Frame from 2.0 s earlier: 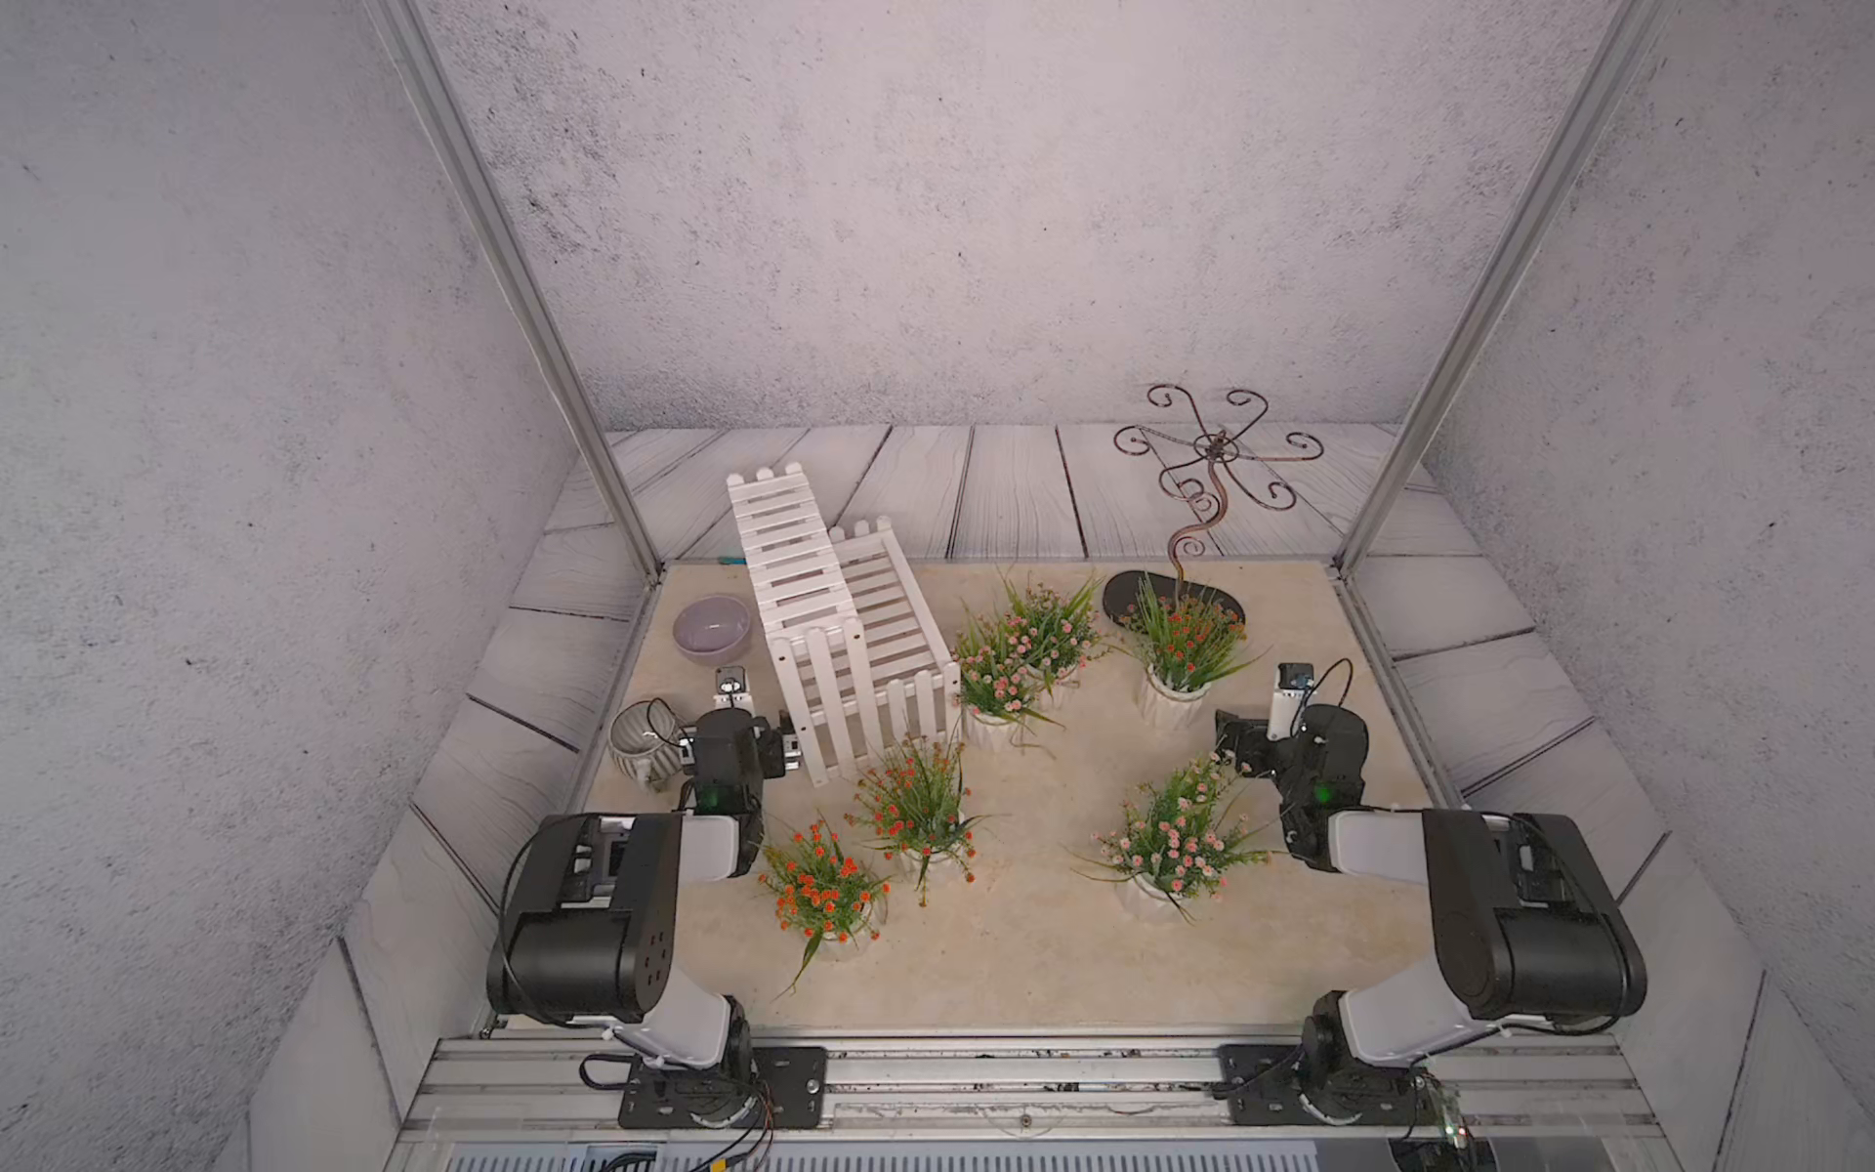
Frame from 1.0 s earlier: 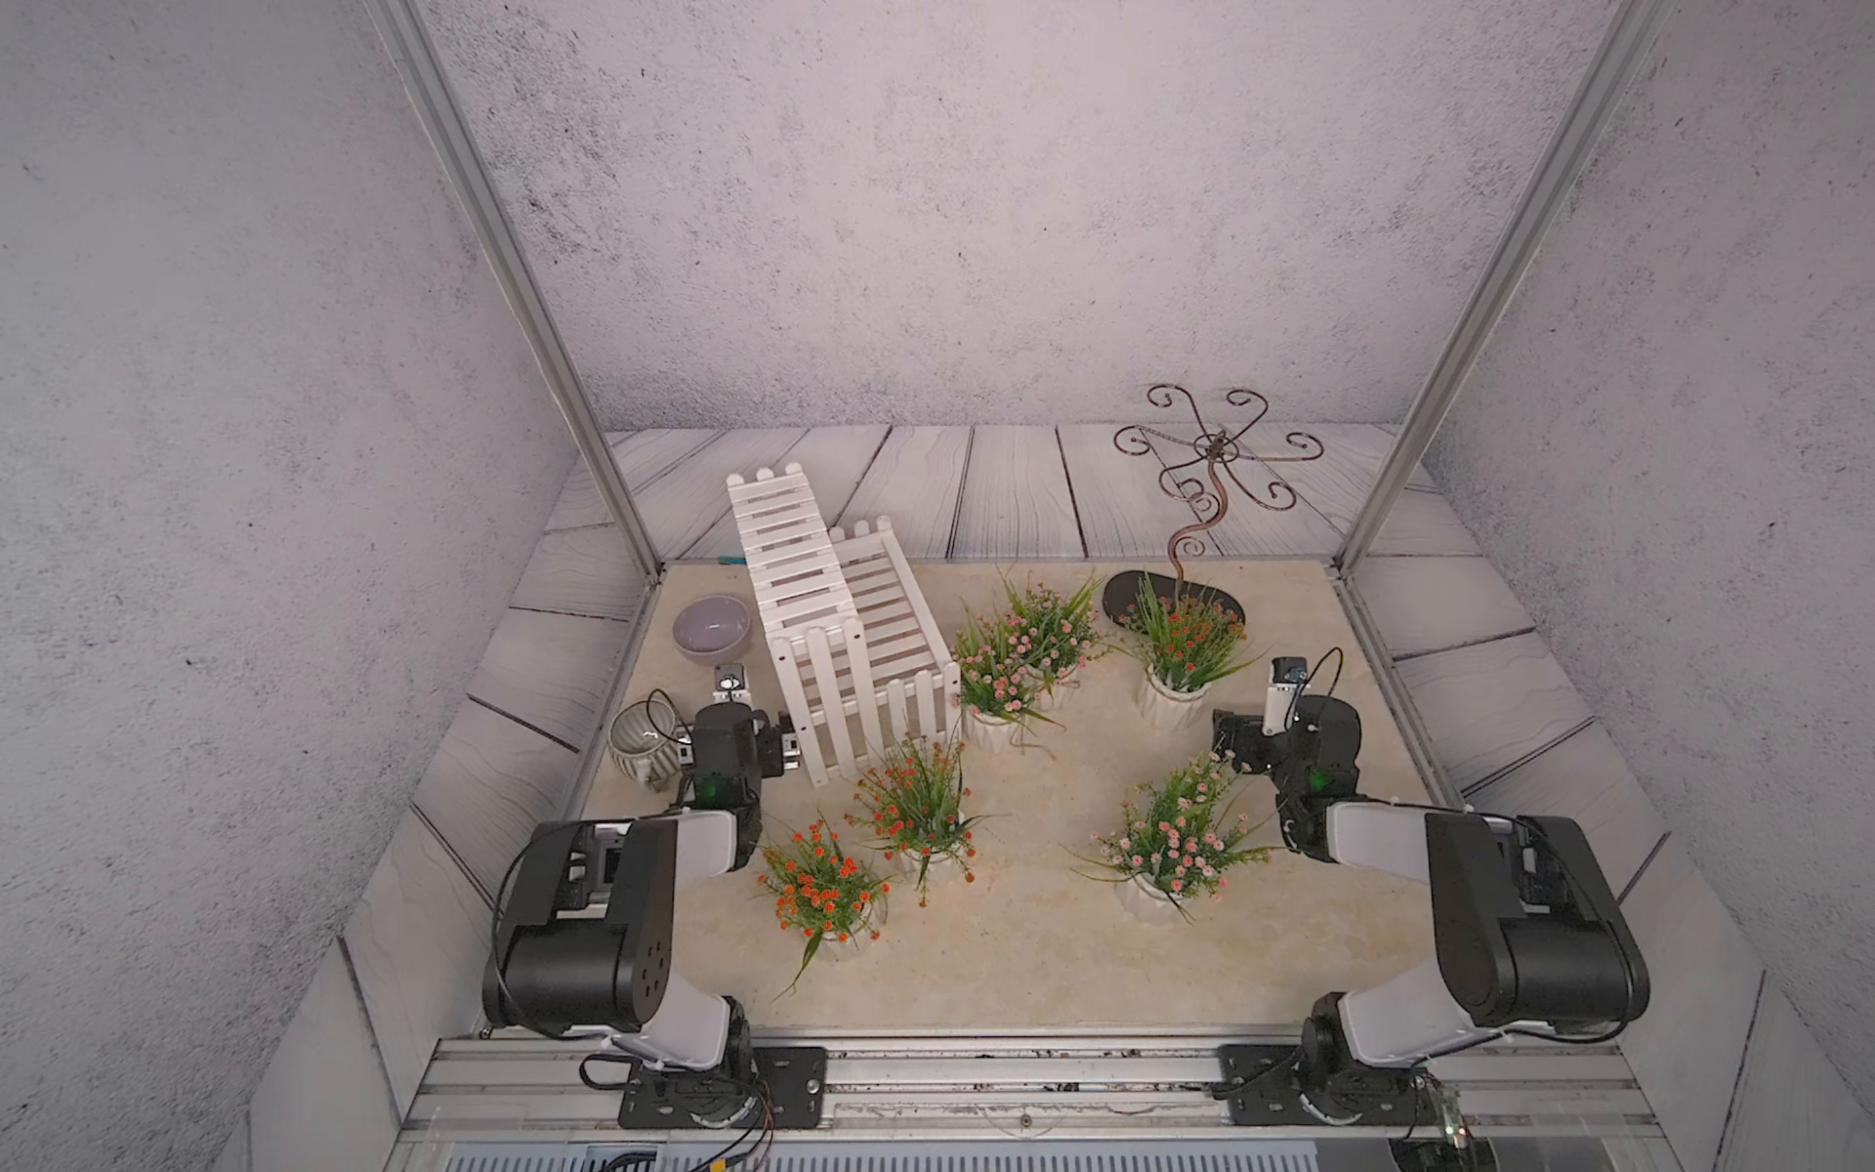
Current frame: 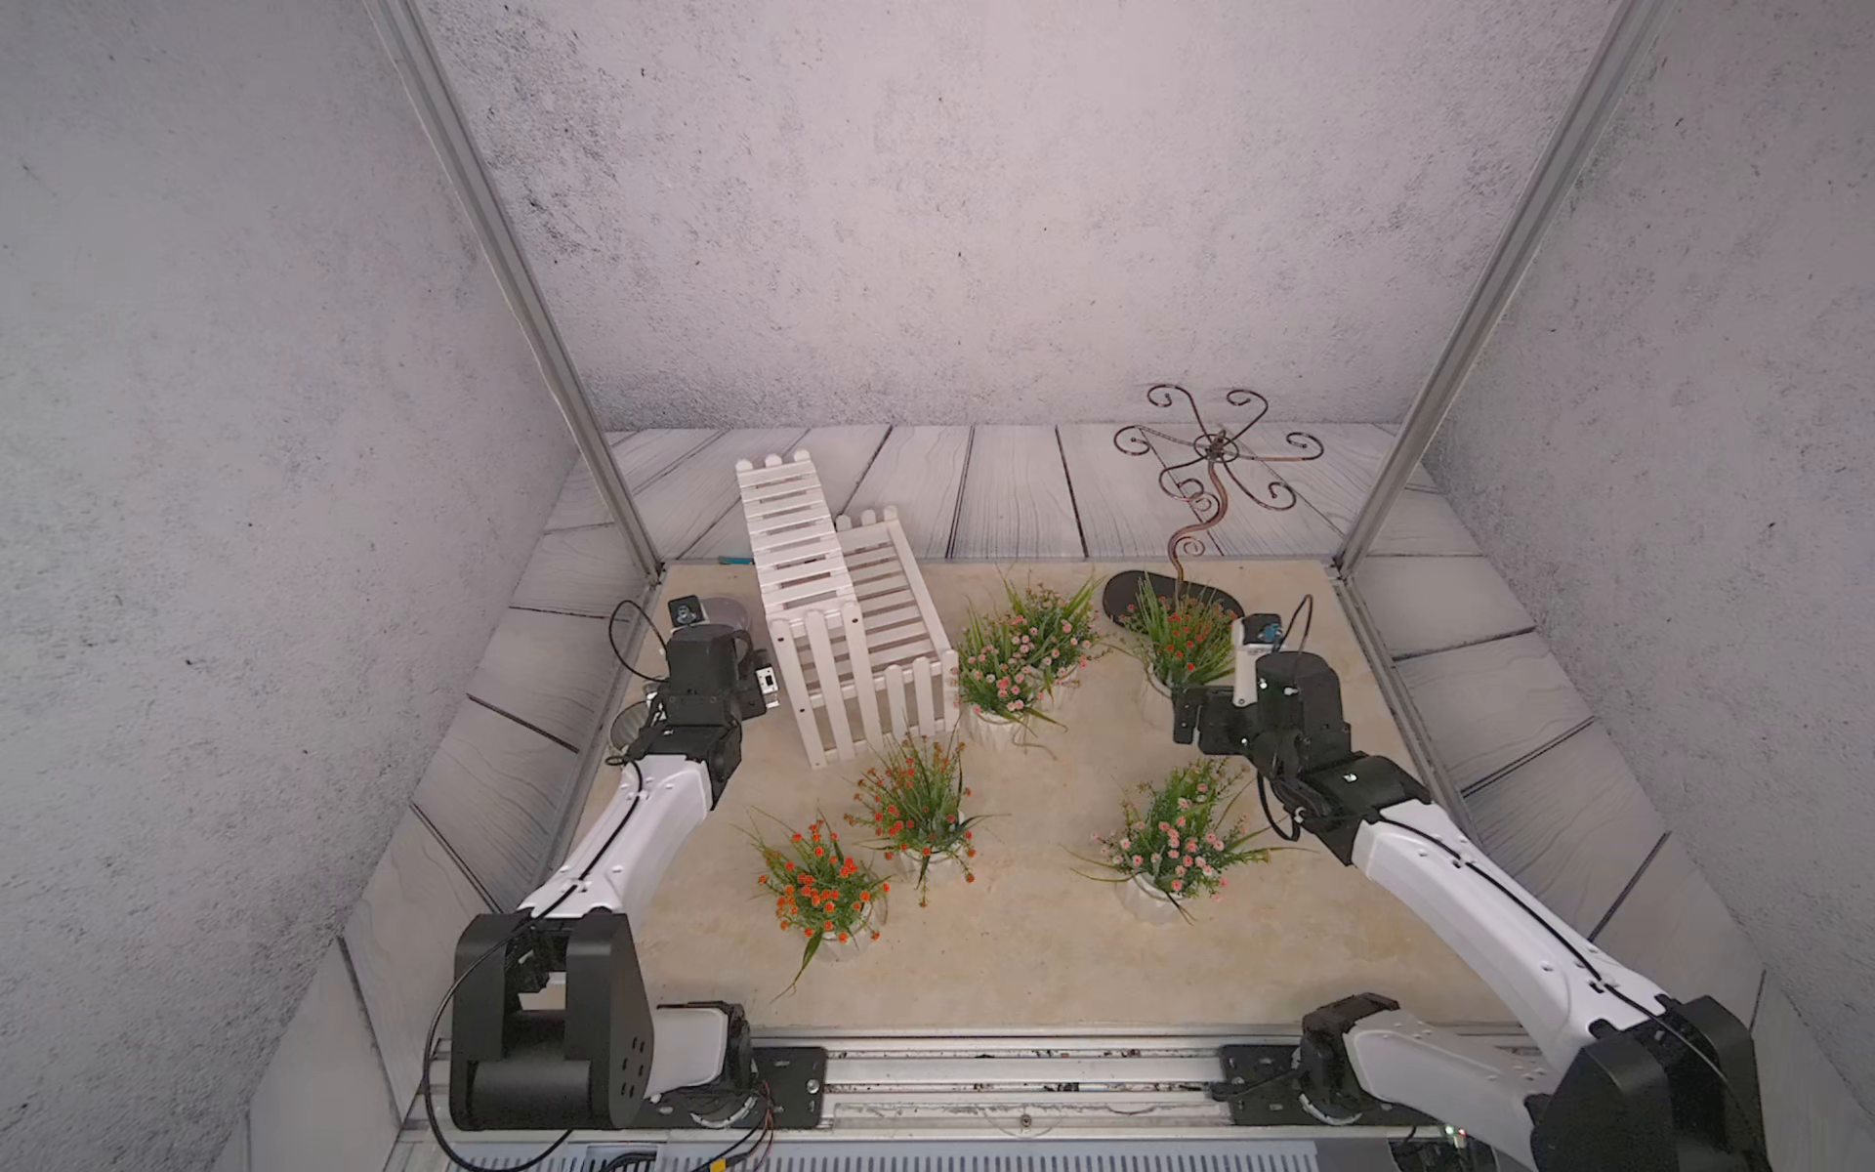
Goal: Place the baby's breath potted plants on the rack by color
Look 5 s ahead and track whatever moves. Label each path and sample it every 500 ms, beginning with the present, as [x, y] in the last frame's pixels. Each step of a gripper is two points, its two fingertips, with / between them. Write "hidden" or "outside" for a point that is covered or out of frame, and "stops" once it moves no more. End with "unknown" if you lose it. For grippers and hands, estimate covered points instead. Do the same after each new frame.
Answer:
pink-flowered potted plant: [1002, 683] [1002, 683] [1002, 683] [1002, 683] [1003, 683] [1005, 689] [1016, 718] [1052, 785] stops
pink-flowered potted plant: [1049, 636] [1049, 636] [1049, 636] [1049, 636] [1050, 638] [1055, 649] [1077, 681] [1128, 752] stops
robot's left gripper: [679, 685]/[753, 665] [641, 710]/[712, 673] [641, 690]/[710, 648] [662, 653]/[736, 623] [739, 627]/[819, 621] [738, 610]/[820, 609] [749, 600]/[829, 601] [761, 569]/[840, 571] [743, 565]/[824, 565] stops
robot's right gripper: [1176, 691]/[1255, 692] [1034, 619]/[1101, 600] [974, 568]/[1036, 545] [962, 549]/[1020, 530] [955, 594]/[1009, 574] [968, 640]/[1019, 615] [997, 691]/[1043, 661] [1043, 750]/[1096, 723] [923, 566]/[960, 561] [916, 589]/[949, 594] [914, 598]/[943, 607]

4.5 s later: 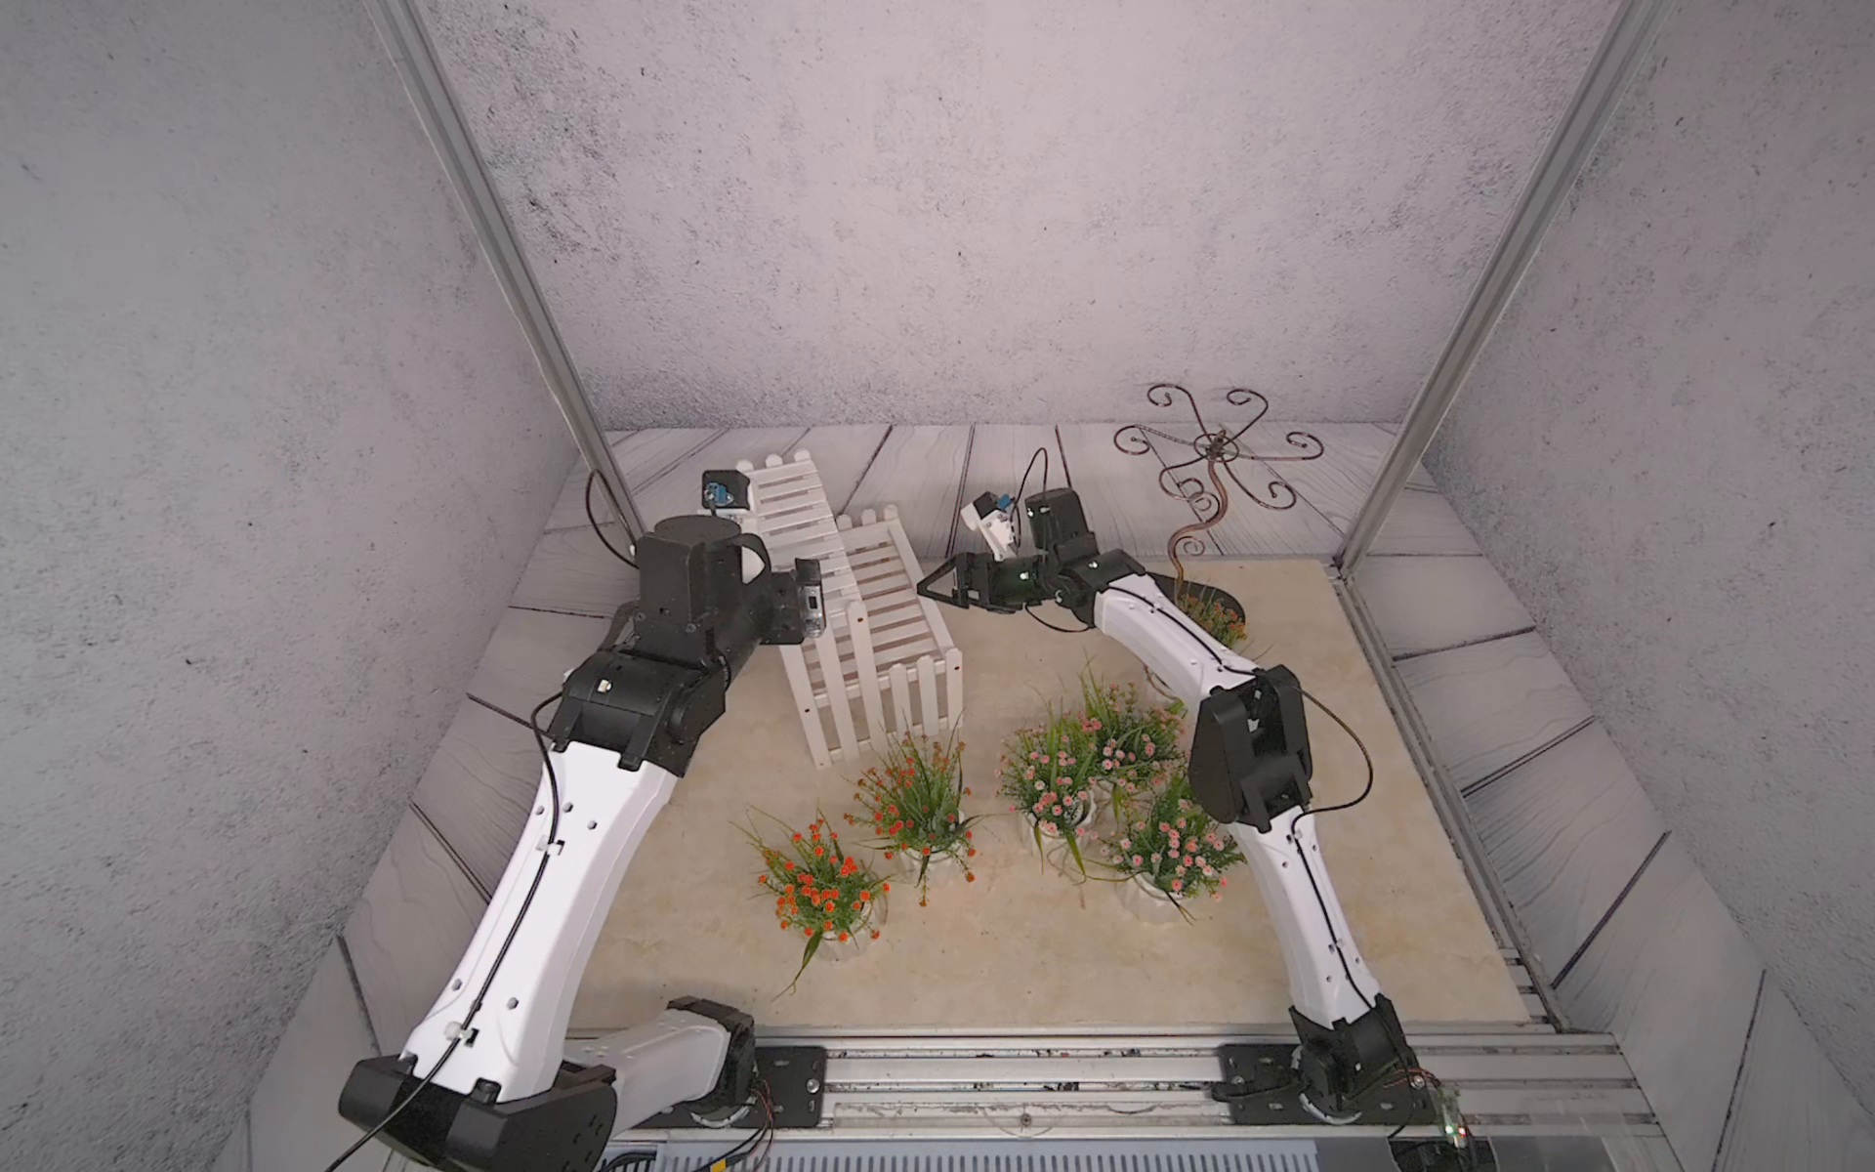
white slatted rack: [850, 609] [850, 609] [850, 609] [857, 608] [881, 599] [902, 595] [900, 595] [897, 595] [896, 595] [902, 598] [910, 603]
robot's right gripper: [916, 589]/[949, 595] [914, 597]/[944, 606] [909, 598]/[922, 607] [914, 604]/[918, 609] [951, 612]/[954, 618] [963, 629]/[971, 638] [972, 616]/[1006, 637] [979, 570]/[997, 594] [967, 584]/[983, 602] [977, 594]/[981, 603] [983, 624]/[987, 633]

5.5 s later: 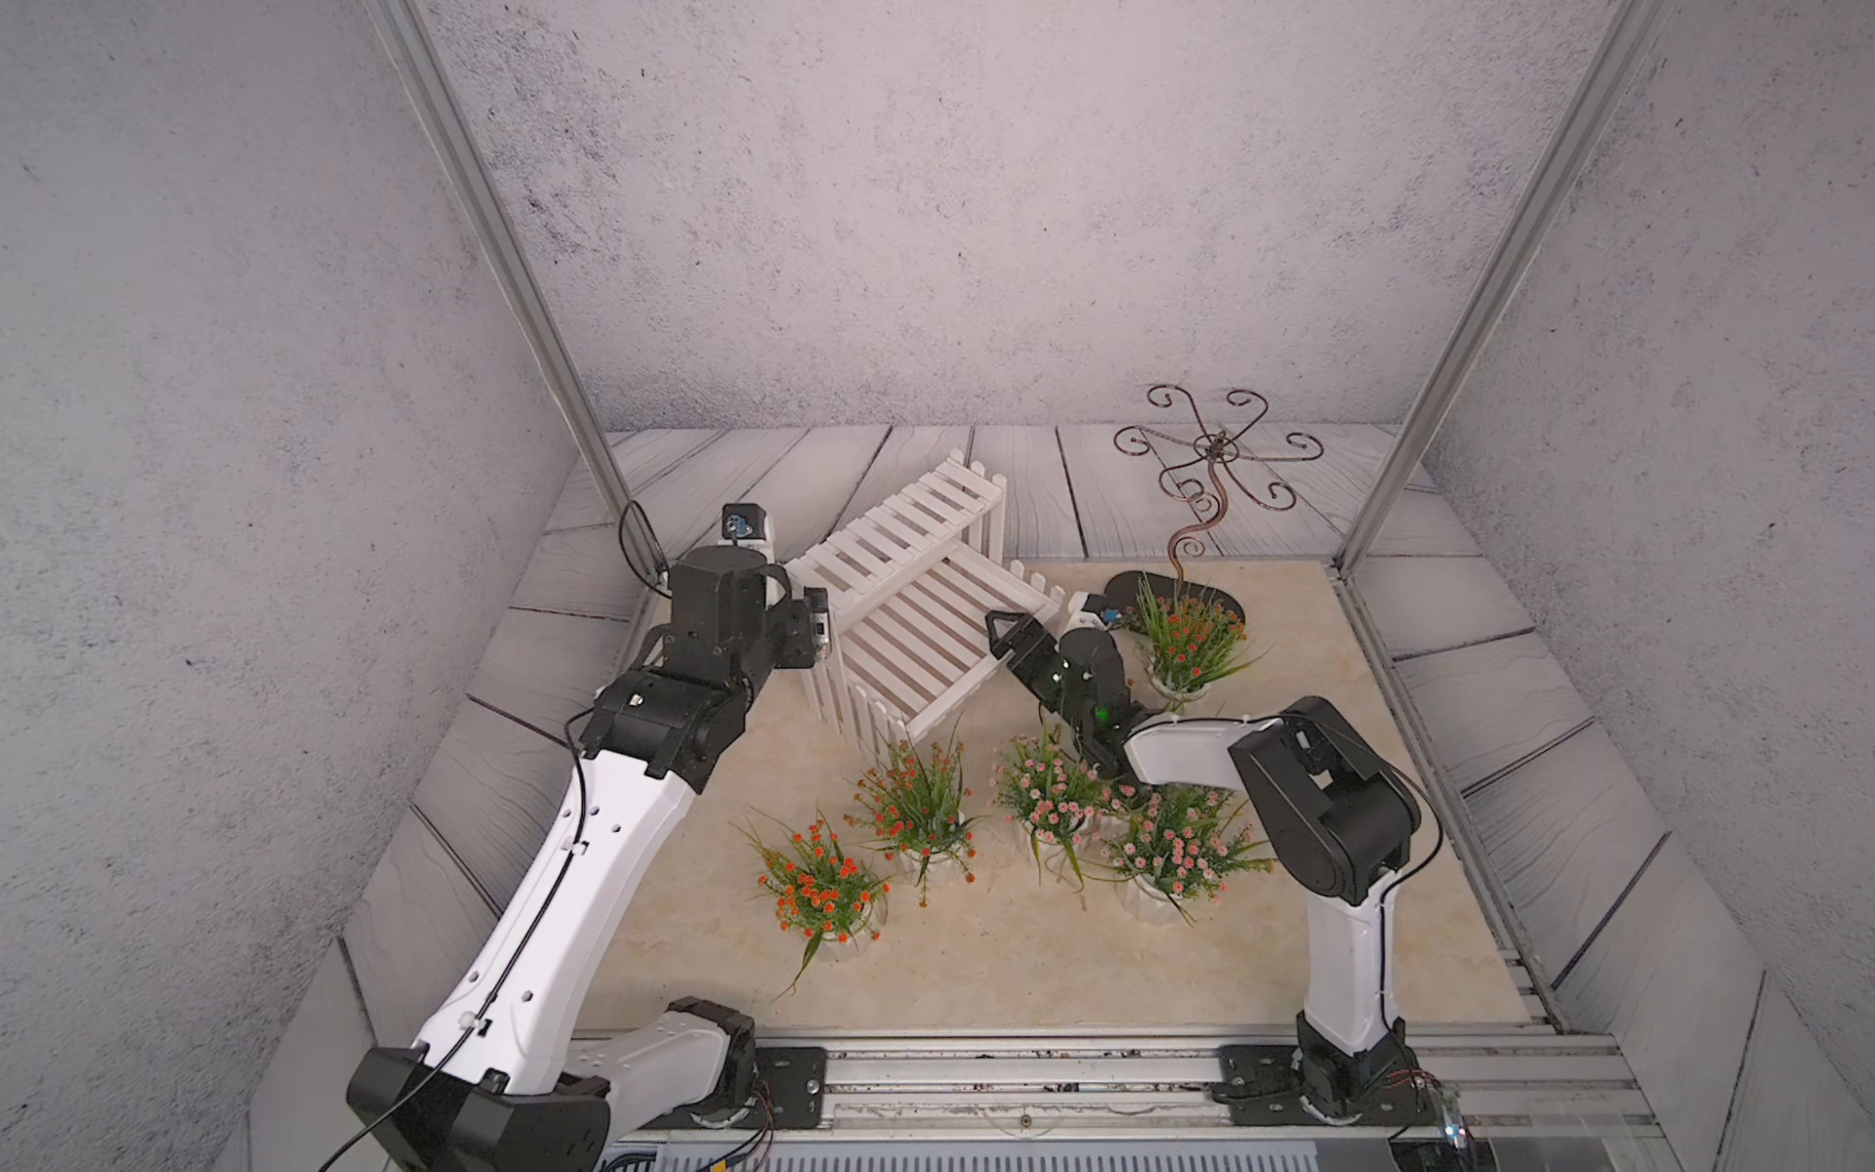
robot's left gripper: [746, 598]/[820, 597] [749, 623]/[822, 619] [771, 677]/[838, 667] [777, 646]/[839, 633] [781, 620]/[839, 608] [786, 582]/[842, 574] [811, 562]/[864, 556] [798, 553]/[858, 545] [756, 621]/[828, 601] [750, 632]/[822, 609] [749, 639]/[821, 616]
robot's right gripper: [987, 616]/[1020, 649] [1000, 655]/[1061, 654] [1030, 587]/[1082, 580] [1009, 597]/[1052, 591] [1006, 623]/[1041, 620] [986, 649]/[1023, 644] [999, 664]/[1048, 649] [1034, 666]/[1094, 638] [965, 887]/[1009, 814] [921, 909]/[975, 849] [902, 854]/[962, 809]

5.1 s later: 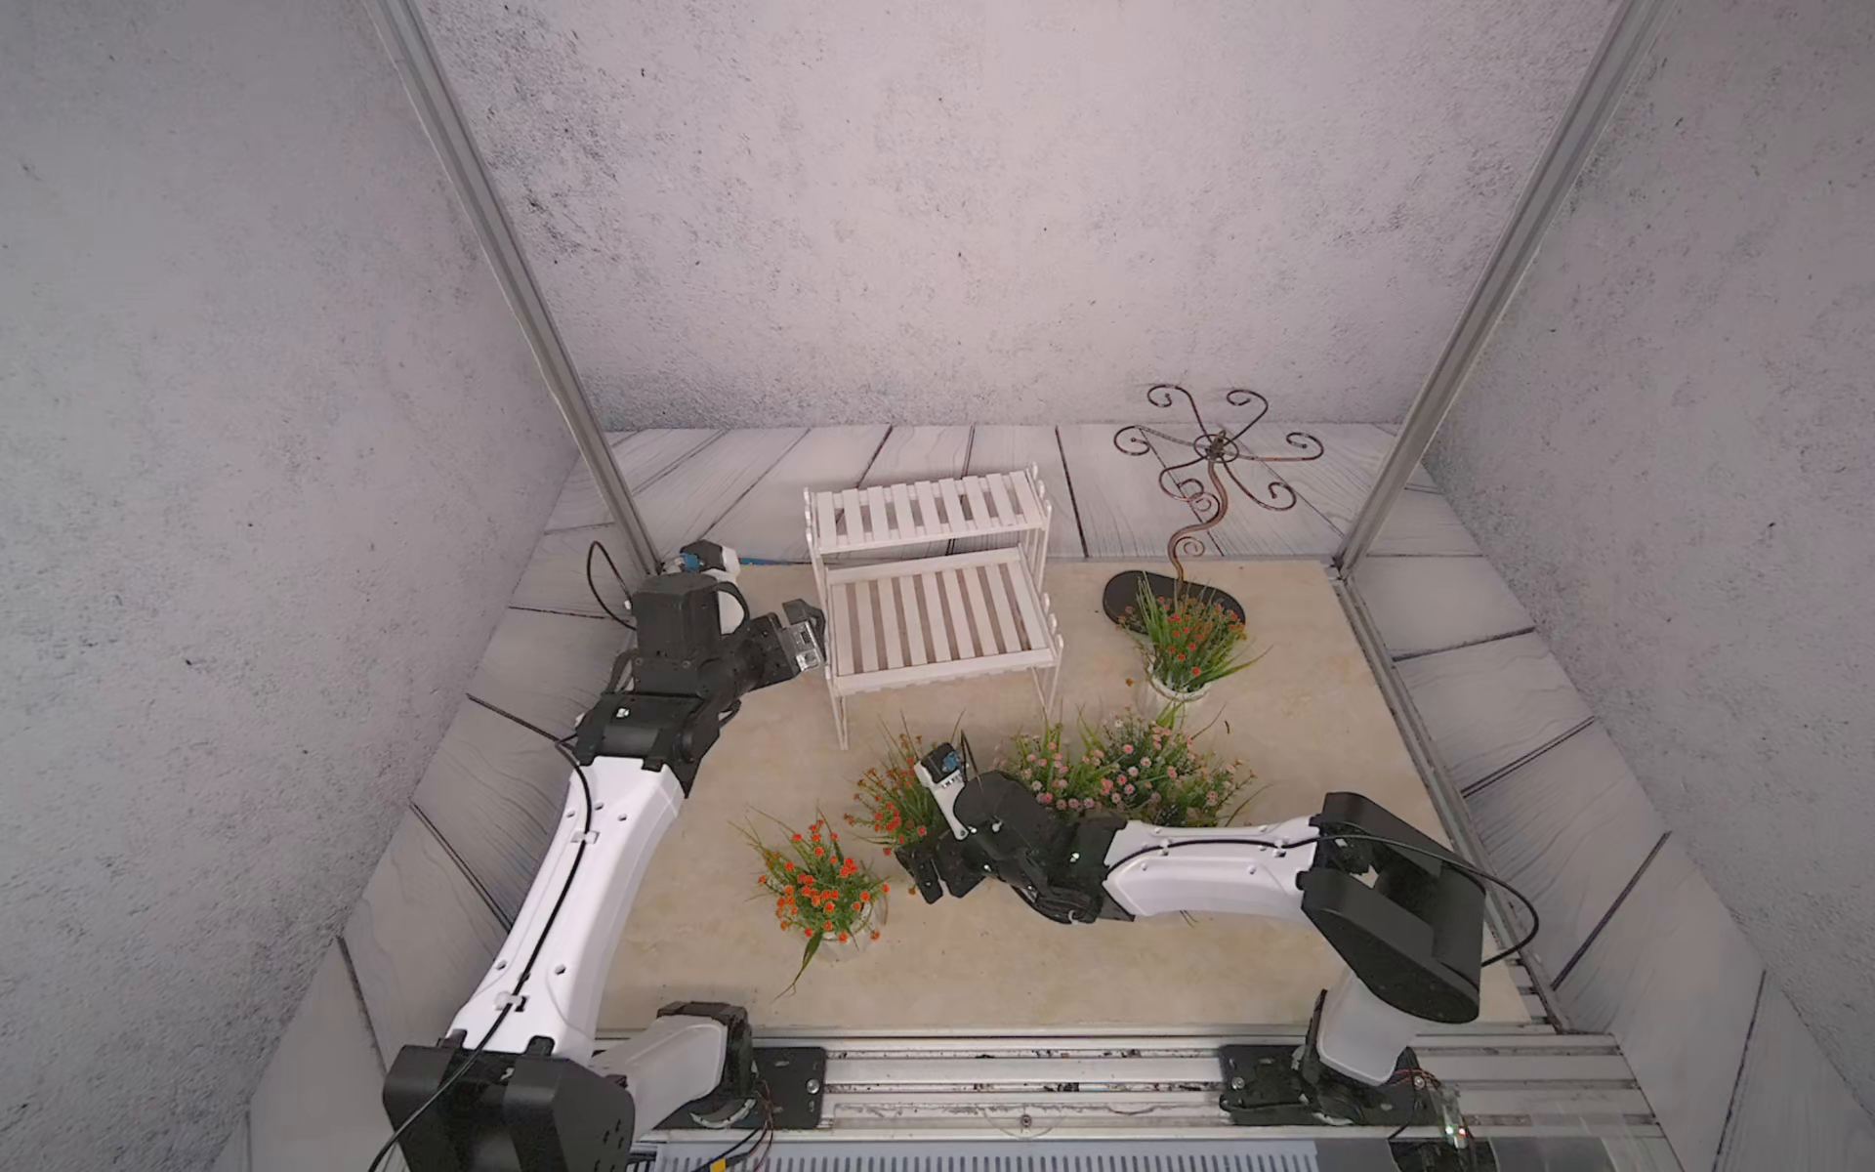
red-orange-flowered potted plant: [911, 809] [907, 809] [914, 812] [926, 736] [934, 551] [967, 456] [1008, 475] [1008, 542] [993, 577] stops
robot's left gripper: [750, 639]/[821, 616] [750, 640]/[822, 617] [748, 638]/[819, 615] [745, 645]/[817, 623] [742, 655]/[815, 633] [753, 663]/[824, 642] [770, 667]/[840, 649] stops
robot's right gripper: [899, 852]/[959, 807] [890, 851]/[949, 805] [907, 856]/[962, 811] [910, 783]/[969, 742] [896, 598]/[958, 565] [950, 502]/[1011, 476] [980, 513]/[1040, 486] [985, 604]/[1041, 577] [979, 618]/[1034, 590] [977, 608]/[1034, 581] [971, 604]/[1032, 577]

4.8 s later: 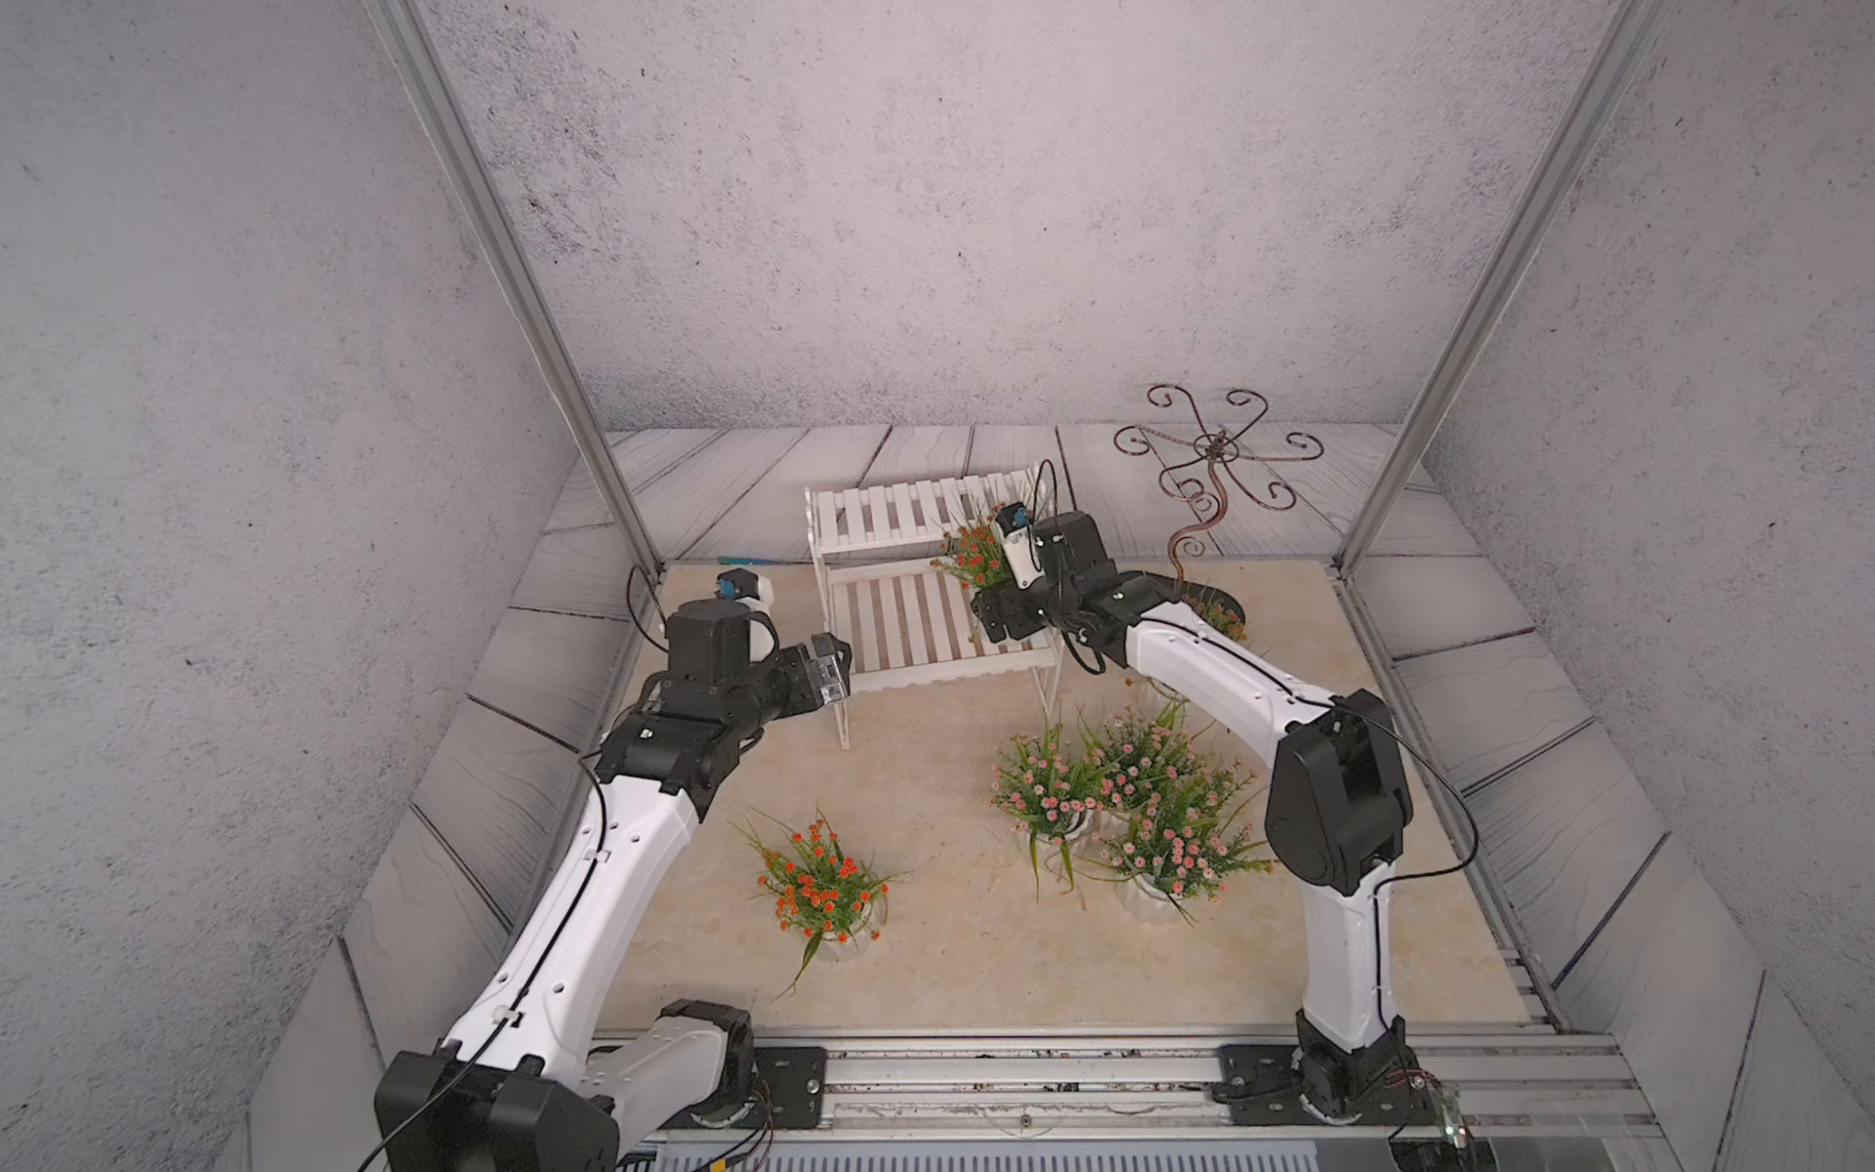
bright orange-flowered potted plant: [826, 891] [826, 891] [826, 891] [826, 891] [825, 891] [804, 894] [782, 902] [764, 909] [774, 911] [841, 827] [879, 675]
robot's left gripper: [780, 668]/[850, 651] [780, 668]/[851, 651] [778, 672]/[849, 654] [763, 688]/[835, 668] [734, 705]/[801, 676] stops
robot's right gripper: [975, 603]/[1032, 578] [979, 614]/[1041, 588] [1024, 645]/[1087, 621] [923, 831]/[956, 758] [895, 962]/[906, 876] [836, 962]/[844, 875] [790, 953]/[795, 868] [767, 962]/[768, 879] [772, 956]/[776, 881] [840, 886]/[865, 819] [877, 719]/[924, 668]

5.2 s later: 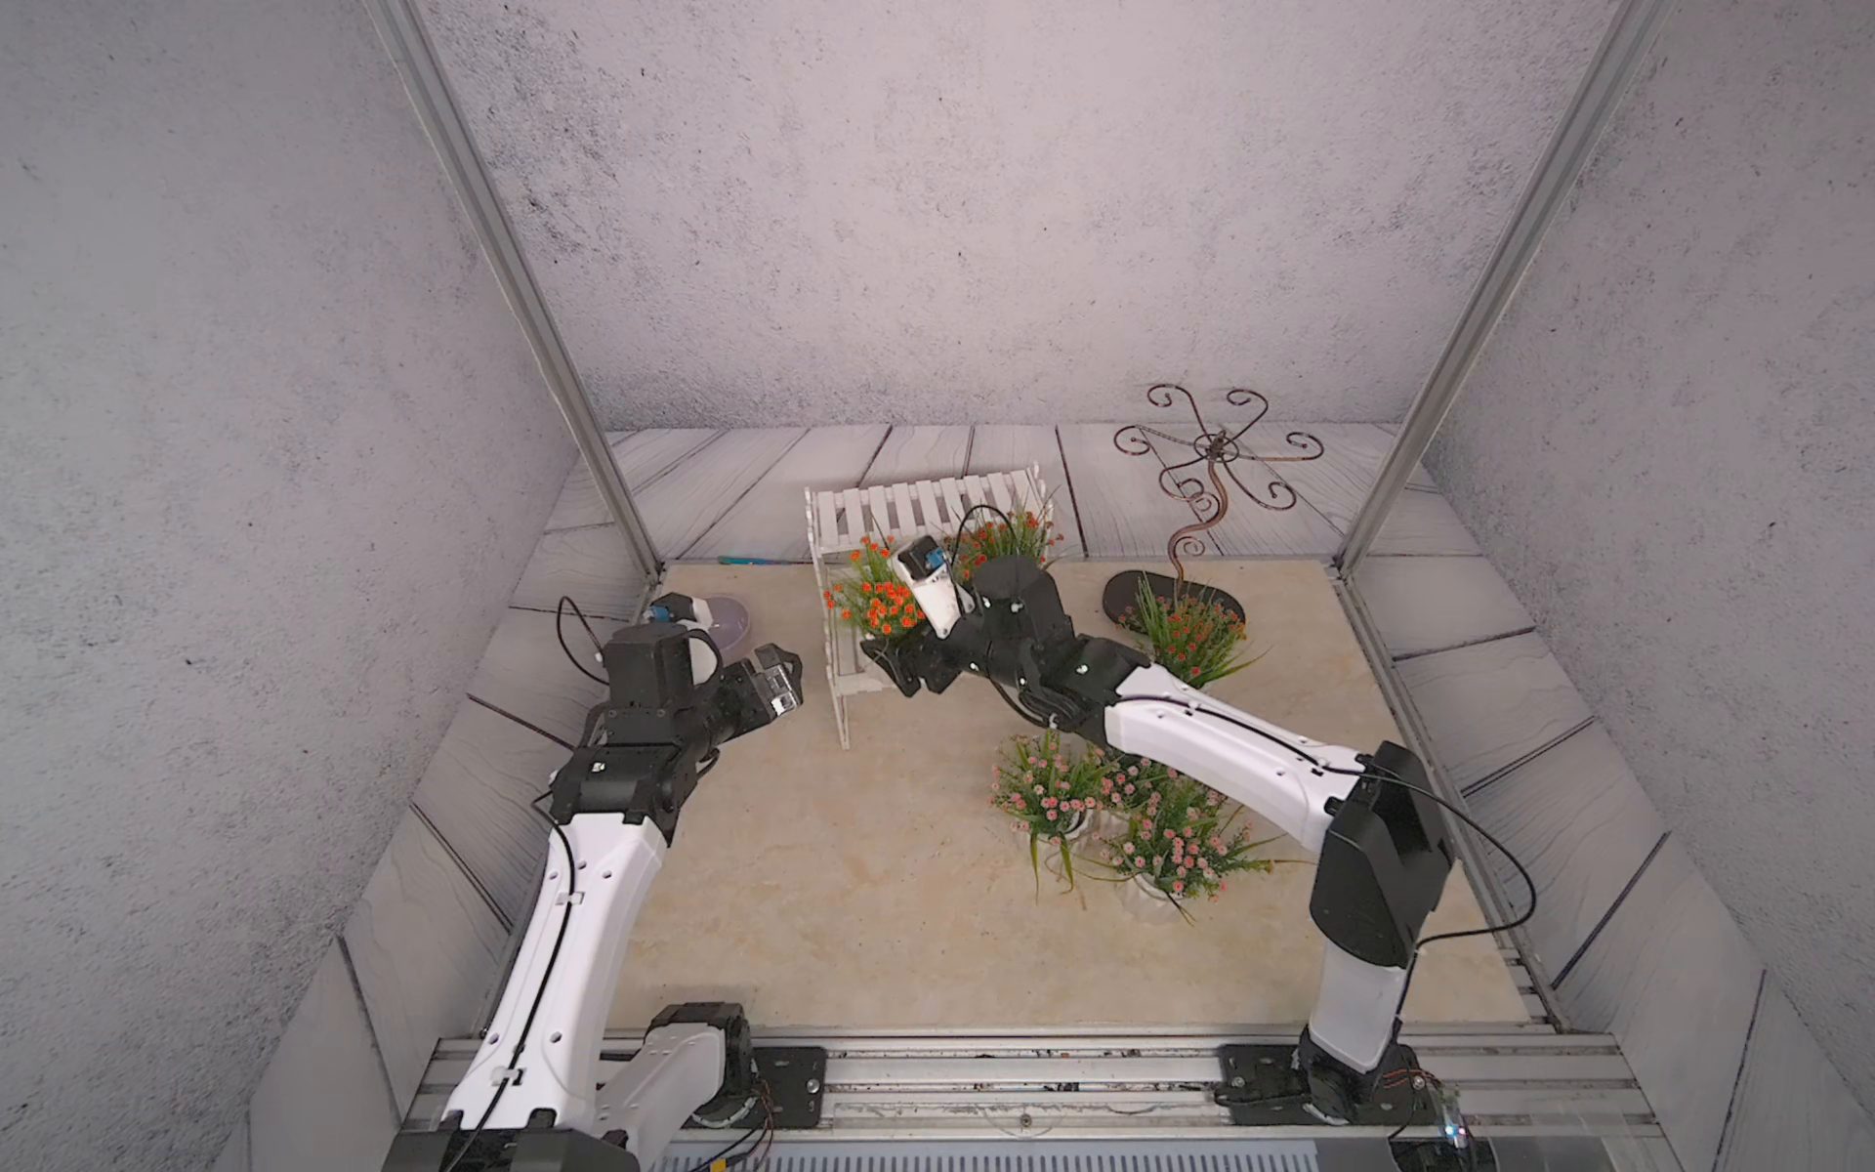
bright orange-flowered potted plant: [885, 609] [864, 594] stops
red-orange-flowered potted plant: [1183, 648] [1183, 648] [1183, 648] [1183, 648] [1183, 648] [1183, 648] [1181, 647] [1166, 643] stops
robot's left gripper: [731, 691]/[798, 661] [734, 689]/[800, 659] [734, 688]/[799, 657] [734, 688]/[799, 657] [731, 688]/[798, 658] [855, 683]/[931, 690] [930, 700]/[1003, 724] [940, 699]/[1012, 724] stops
robot's right gripper: [865, 645]/[916, 597] [848, 636]/[896, 595] [832, 637]/[877, 596] [840, 658]/[887, 613] [893, 646]/[947, 597] [1148, 604]/[1225, 595] [1196, 683]/[1265, 695] [1143, 679]/[1207, 677] [1125, 674]/[1188, 665] [1122, 670]/[1177, 662] [1142, 681]/[1200, 673]

